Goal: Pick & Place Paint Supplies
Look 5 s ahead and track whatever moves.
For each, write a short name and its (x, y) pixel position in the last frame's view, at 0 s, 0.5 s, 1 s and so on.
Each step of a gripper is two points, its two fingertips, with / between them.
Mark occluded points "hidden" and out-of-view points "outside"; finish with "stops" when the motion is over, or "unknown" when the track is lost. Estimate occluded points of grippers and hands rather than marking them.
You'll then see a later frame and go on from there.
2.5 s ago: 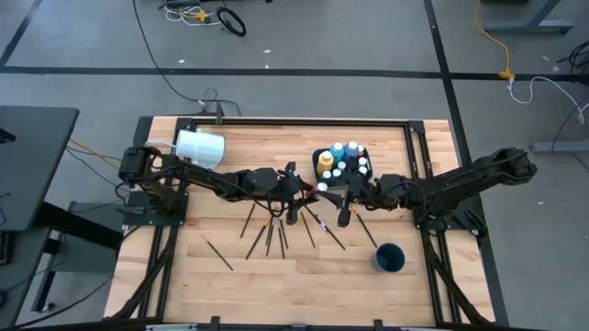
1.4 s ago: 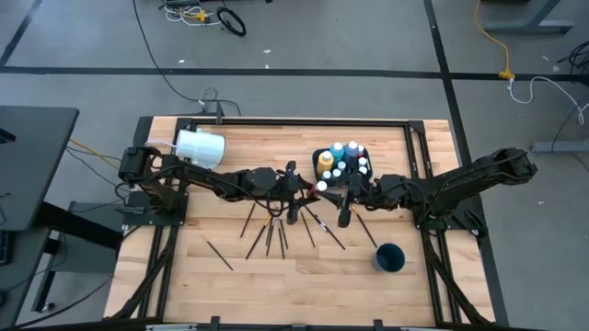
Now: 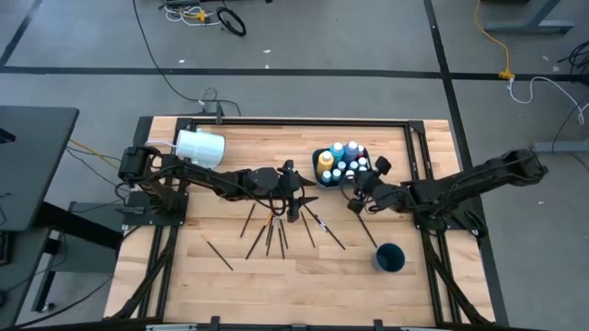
robot's right gripper: (346, 176)/(350, 170) (347, 174)/(351, 168) (345, 179)/(349, 172) (342, 178)/(349, 169) (339, 187)/(341, 175) (338, 213)/(336, 202) (336, 218)/(336, 209) (346, 211)/(348, 203) (355, 212)/(358, 204) stops

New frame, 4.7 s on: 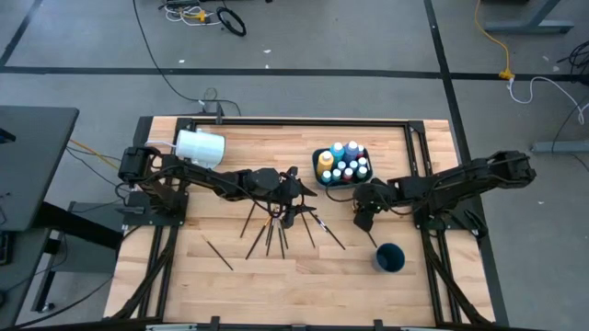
orange-tipped paintbrush: (364, 227) (372, 218) (372, 216) (369, 220) (361, 223) (374, 252) (383, 259) (388, 256) stops
robot's right gripper: (354, 212)/(358, 205) (357, 210)/(359, 205) (353, 209)/(353, 208) (350, 217)/(350, 217) (349, 218)/(349, 218) (370, 256)/(370, 256) (376, 268)/(376, 267) (386, 254)/(385, 253) (387, 257)/(383, 252) (381, 245)/(379, 239) (378, 245)/(375, 237)

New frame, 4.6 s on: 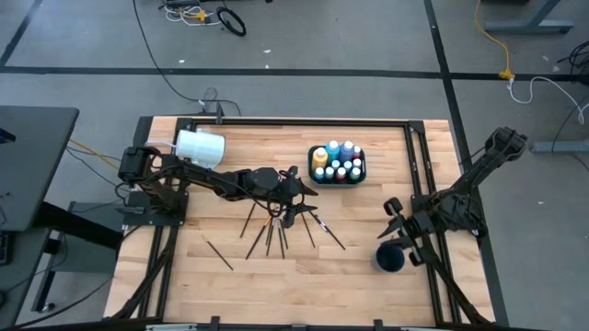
thin dark paintbrush: (249, 217) (249, 217) (249, 217) (249, 217) (249, 217) (249, 216) (254, 213) (268, 206) (282, 200) stops
robot's left gripper: (318, 195)/(317, 208) (318, 195)/(317, 208) (313, 195)/(313, 208) (269, 179)/(277, 188) (252, 187)/(261, 194) (256, 191)/(264, 197) (261, 192)/(262, 192) (295, 187)/(295, 187) stops
robot's right gripper: (380, 244)/(378, 238) (375, 248)/(371, 238) (343, 234)/(342, 223) (335, 226)/(335, 215) (335, 226)/(335, 215) (335, 226)/(335, 215) (335, 226)/(335, 215) (331, 212)/(333, 201) (312, 202)/(313, 191) (287, 197)/(288, 185) (286, 193)/(287, 188)

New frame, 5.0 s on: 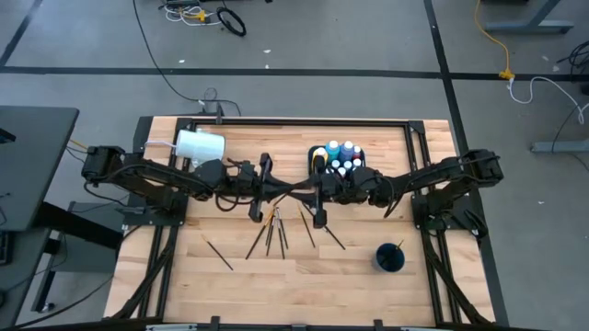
thin dark paintbrush: (281, 200) (284, 202) (341, 231) (376, 260) (386, 258) stops
robot's left gripper: (294, 187)/(294, 187) (294, 186)/(294, 189) (295, 189)/(295, 192) (295, 189)/(295, 191) (295, 189)/(295, 191) (296, 190)/(295, 193) (295, 201)/(295, 203) (284, 203)/(284, 205) (276, 204)/(276, 205) stops
robot's right gripper: (286, 193)/(287, 188) (290, 196)/(290, 195) (339, 227)/(338, 226) (375, 261)/(375, 260) (384, 260)/(384, 259) (380, 268)/(377, 265) (375, 265)/(372, 260) (351, 235)/(349, 230) (330, 220)/(330, 214) (309, 215)/(311, 204) (315, 220)/(317, 212)

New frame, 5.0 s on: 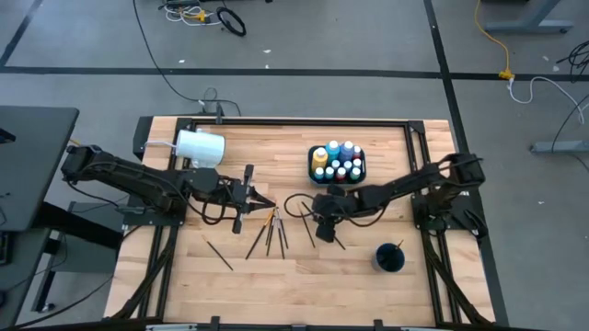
thin dark paintbrush: (331, 234) (331, 234) (331, 234) (332, 235) (333, 236) (335, 234) (338, 227) (342, 224) (353, 237) (369, 246) (379, 252)
black paintbrush with silver ferrule: (315, 217) (315, 217) (306, 221) (308, 220) (311, 219) (314, 216) (320, 211) (325, 208) (329, 207) (335, 205) (339, 202)
robot's right gripper: (315, 220)/(317, 212) (316, 216)/(319, 210) (316, 215)/(318, 210) (317, 214)/(318, 213) (322, 220)/(325, 213) (324, 219)/(326, 215) (325, 216)/(325, 216) (316, 217)/(316, 217) (337, 232)/(337, 232) (360, 235)/(360, 235) (372, 249)/(372, 249)

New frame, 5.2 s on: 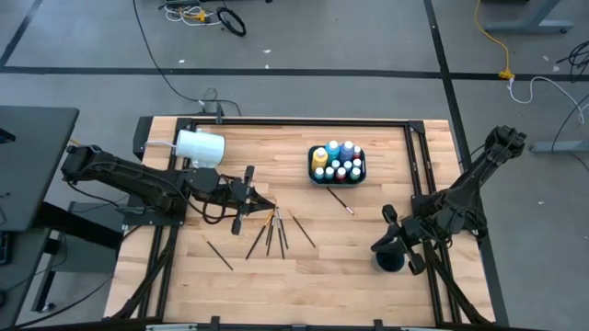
black paintbrush with silver ferrule: (341, 201) (341, 201) (341, 201) (341, 201) (341, 201) (341, 201) (340, 202) (336, 204) (336, 207) (351, 218) (364, 231)
robot's right gripper: (372, 251)/(371, 249) (371, 240)/(369, 235) (355, 211)/(356, 204) (345, 201)/(348, 192) (352, 207)/(355, 199) (354, 214)/(357, 206) (353, 216)/(355, 209) (355, 212)/(356, 212) (346, 205)/(346, 204) (355, 215)/(355, 214) (386, 230)/(386, 230)

